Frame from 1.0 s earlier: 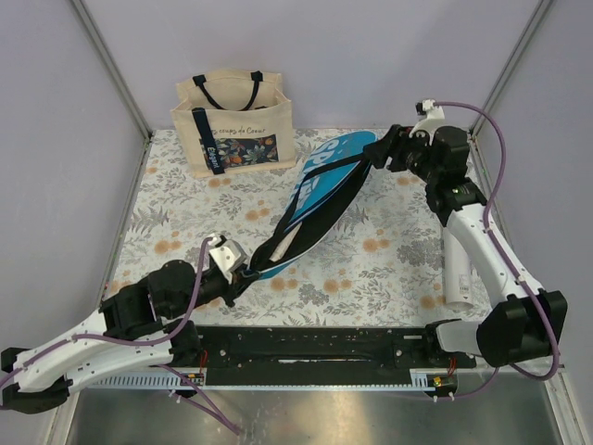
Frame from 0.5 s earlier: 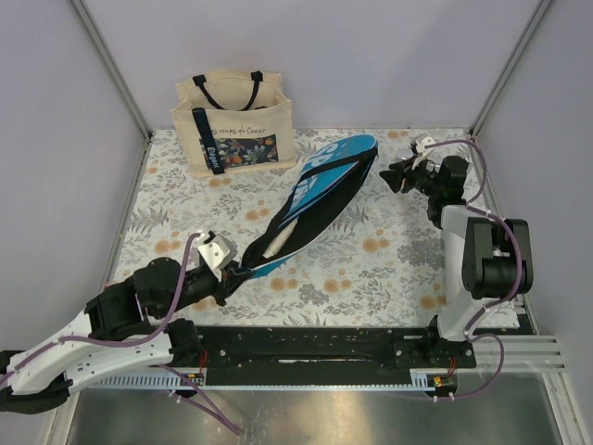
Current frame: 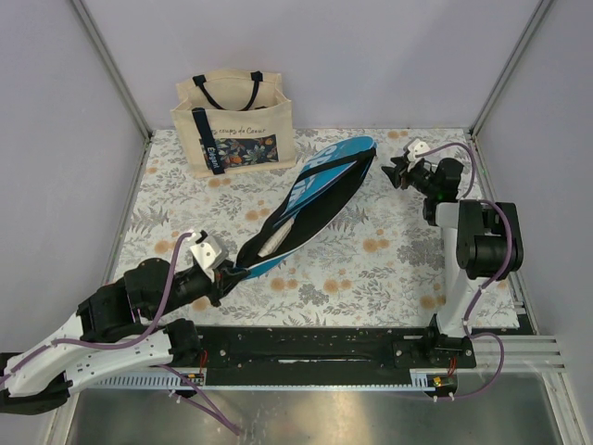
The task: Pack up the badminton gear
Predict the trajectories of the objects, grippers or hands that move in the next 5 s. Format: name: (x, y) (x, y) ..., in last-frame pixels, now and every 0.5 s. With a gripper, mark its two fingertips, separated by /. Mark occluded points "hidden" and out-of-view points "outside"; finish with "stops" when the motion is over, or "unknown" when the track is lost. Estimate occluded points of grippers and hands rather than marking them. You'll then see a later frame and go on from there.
blue racket bag: (316, 198) (315, 197) (315, 197) (314, 197) (313, 197) (315, 194) (317, 190) (322, 186) (324, 183) (323, 181) (322, 185)
robot's left gripper: (249, 267)/(250, 269) (248, 268)/(250, 269) (249, 267)/(250, 268) (250, 266)/(251, 268) (250, 266)/(251, 267) (254, 264)/(255, 265) (263, 259)/(265, 260) (274, 255)/(275, 257) (273, 257)/(275, 258) (275, 256)/(277, 258) (262, 254)/(273, 262)
robot's right gripper: (382, 167)/(390, 159) (373, 158)/(381, 150) (367, 158)/(373, 151) (368, 155)/(373, 150) (372, 150)/(372, 150) (366, 157)/(366, 157) (345, 181)/(345, 181) (315, 224)/(315, 224) (294, 250)/(294, 250) (282, 267)/(282, 267) (279, 270)/(279, 270)

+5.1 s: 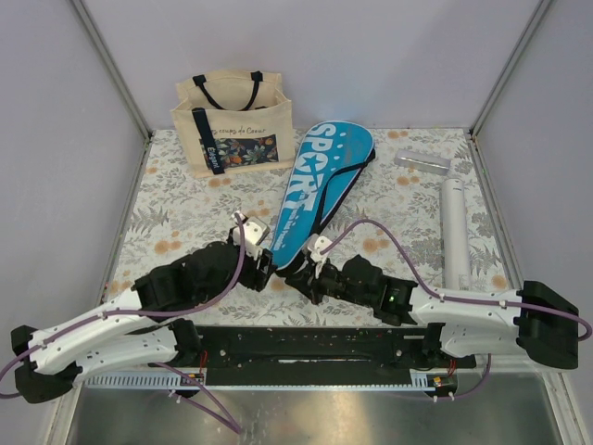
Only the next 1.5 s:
blue racket bag: (321, 188) (320, 202) stops
robot's left gripper: (259, 251)/(276, 264) (252, 233)/(284, 246) (235, 211)/(269, 225) (228, 211)/(259, 229)
robot's right gripper: (286, 279)/(286, 279) (299, 298)/(310, 287) (317, 254)/(347, 246) (364, 222)/(396, 218)

